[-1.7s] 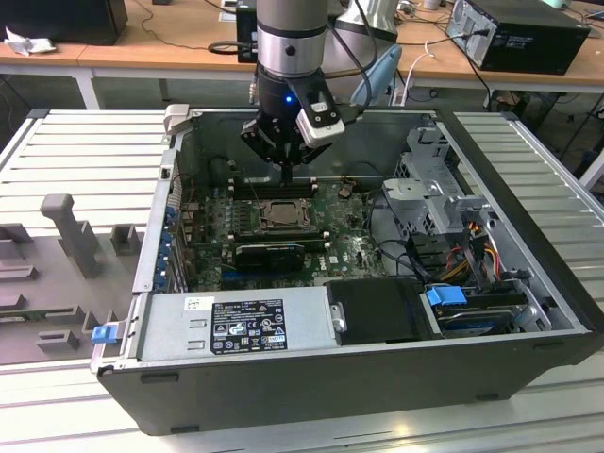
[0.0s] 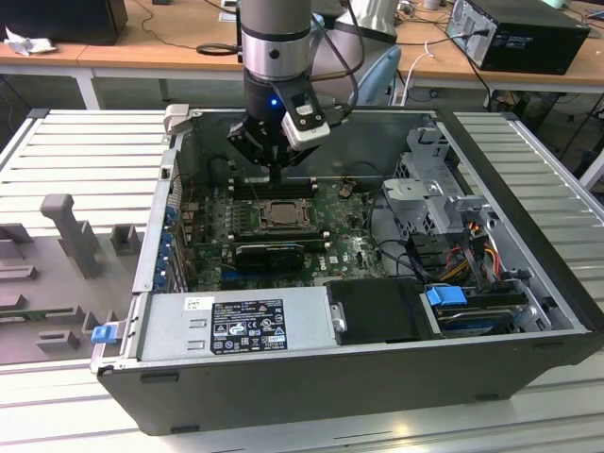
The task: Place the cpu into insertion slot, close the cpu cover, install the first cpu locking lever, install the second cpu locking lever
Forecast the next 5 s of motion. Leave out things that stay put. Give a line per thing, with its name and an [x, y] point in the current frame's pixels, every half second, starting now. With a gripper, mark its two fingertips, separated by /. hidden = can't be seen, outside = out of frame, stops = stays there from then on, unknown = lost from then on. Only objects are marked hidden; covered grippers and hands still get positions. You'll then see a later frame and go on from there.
gripper: [275, 186]/[275, 186] [267, 188]/[267, 188] [261, 188]/[261, 188] [257, 189]/[257, 189] [253, 189]/[253, 189] [245, 190]/[245, 190] [237, 190]/[236, 190] [236, 185]/[236, 185] [237, 180]/[237, 180] [245, 180]/[245, 180] [247, 180]/[246, 180]

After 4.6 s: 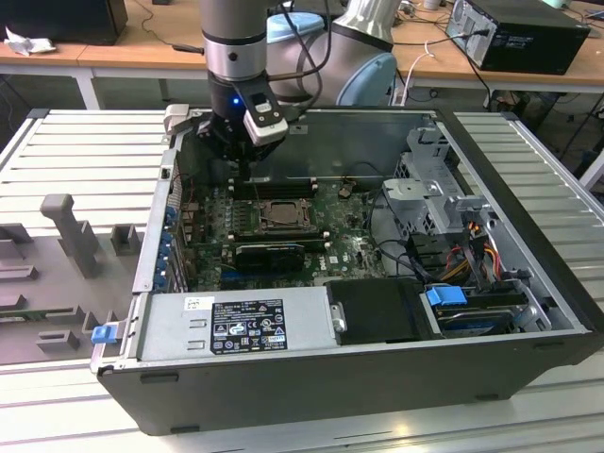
metal cpu locking lever: [255, 186] [256, 186] [258, 185] [265, 187] [279, 193] stops
gripper: [246, 180]/[245, 180] [247, 180]/[247, 180] [252, 181]/[252, 181] [256, 181]/[256, 181] [260, 182]/[260, 182] [265, 182]/[265, 182] [267, 185]/[266, 185] [274, 185]/[273, 185] [276, 188]/[276, 188] [281, 188]/[280, 188] [283, 188]/[283, 188]

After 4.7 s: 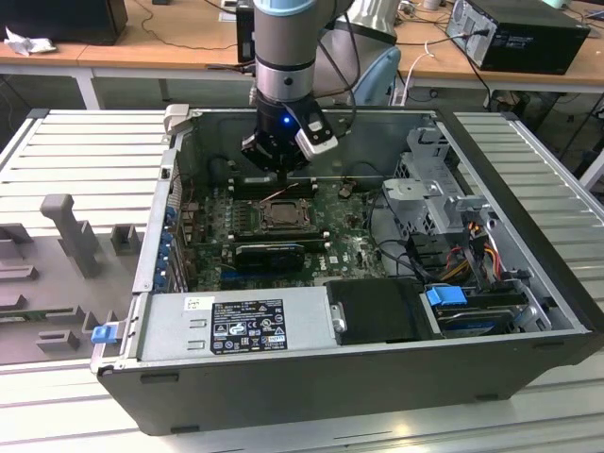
gripper: [282, 188]/[281, 188] [285, 189]/[284, 189] [290, 191]/[289, 191] [291, 193]/[290, 193] [292, 194]/[291, 194] [292, 196]/[292, 196] [292, 197]/[292, 197] stops

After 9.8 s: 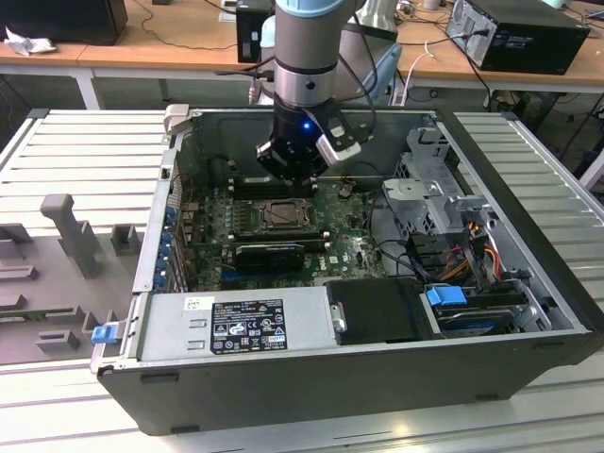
gripper: [296, 196]/[296, 197] [297, 199]/[296, 199] [297, 202]/[297, 202] [297, 204]/[297, 204] [298, 202]/[297, 202] [298, 205]/[298, 205] [296, 203]/[296, 203] [297, 209]/[297, 209] [298, 214]/[297, 214] [298, 217]/[298, 217] [299, 219]/[298, 219]

